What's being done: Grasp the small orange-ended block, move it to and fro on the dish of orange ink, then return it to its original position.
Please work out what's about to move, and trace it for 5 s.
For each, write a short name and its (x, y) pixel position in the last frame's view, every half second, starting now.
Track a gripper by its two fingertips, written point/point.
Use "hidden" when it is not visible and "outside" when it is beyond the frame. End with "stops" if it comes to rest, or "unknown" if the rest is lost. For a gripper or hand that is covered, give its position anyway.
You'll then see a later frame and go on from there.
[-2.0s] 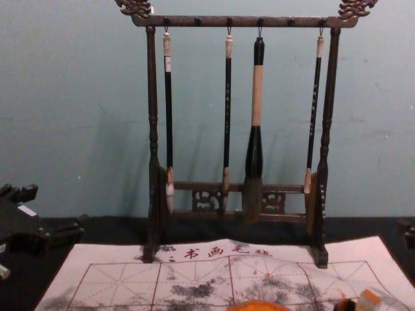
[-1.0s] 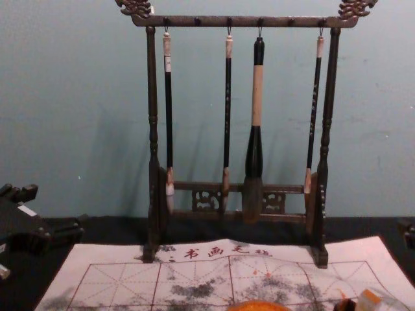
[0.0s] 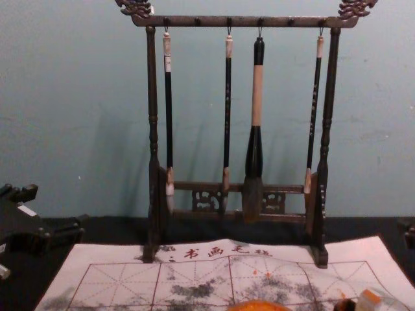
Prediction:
robot's right gripper: (403, 223)/outside (403, 222)/outside (377, 226)/outside (365, 259)/(402, 224) (357, 300)/(392, 262) outside/(385, 278) outside/(379, 283) outside/(379, 282) outside/(372, 288) (361, 305)/(367, 297) (364, 303)/(367, 299)

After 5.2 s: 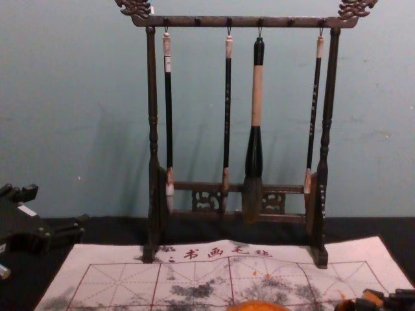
orange-ended ink block: (370, 305) (369, 305) (369, 300) (352, 294) (324, 289) (295, 287) (268, 295) (255, 300) (260, 299) (273, 296) (267, 297)
robot's right gripper: (364, 303)/(367, 299) (362, 304)/(366, 300) (364, 296)/(367, 292) (370, 258)/(374, 255) (345, 238)/(348, 234) (293, 271)/(297, 266) (260, 281)/(264, 276) (249, 292)/(252, 288) (251, 286)/(254, 281) (268, 278)/(272, 274) (272, 293)/(275, 288)

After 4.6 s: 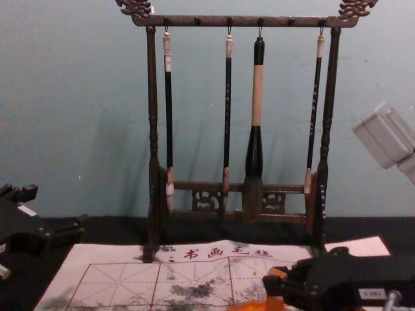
orange-ended ink block: (276, 295) (264, 297) (253, 299) (250, 298) (268, 290) (275, 295) (257, 299) (244, 301) (256, 293) (265, 292) (270, 296)
robot's right gripper: (271, 281)/(274, 277) (269, 295)/(273, 290) (247, 297)/(250, 292) (245, 286)/(248, 281) (263, 273)/(266, 269) (270, 281)/(273, 277) (253, 294)/(256, 289) (237, 292)/(241, 287) (251, 277)/(255, 272) (259, 276)/(262, 272) (266, 282)/(269, 278)

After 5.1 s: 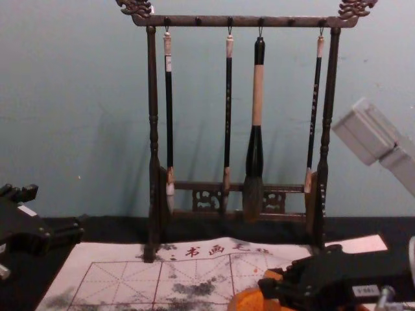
orange-ended ink block: (271, 297) (260, 301) (247, 301) (258, 292) (285, 281) (316, 269) (348, 269) (365, 283) (365, 290) (358, 294) (355, 298)
robot's right gripper: (266, 284)/(269, 280) (254, 295)/(258, 290) (239, 294)/(242, 289) (251, 275)/(255, 271) (266, 277)/(269, 273) (299, 250)/(303, 246) (348, 248)/(352, 245) (362, 267)/(366, 263) (361, 274)/(365, 271) (351, 277)/(355, 273) (351, 285)/(354, 281)

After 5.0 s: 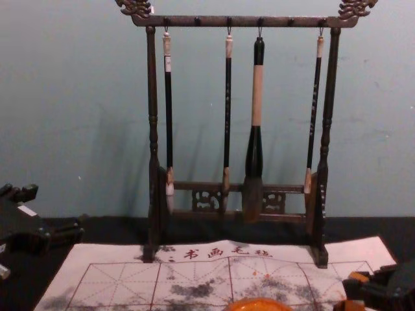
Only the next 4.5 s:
orange-ended ink block: (355, 298) (354, 299) (354, 299) (358, 298) (369, 302) stops
robot's right gripper: (351, 285)/(354, 281) (350, 286)/(354, 282) (351, 285)/(354, 282) (341, 291)/(356, 276) (333, 300)/(364, 269) (335, 268)/(372, 237) (404, 228)/outside outside stops

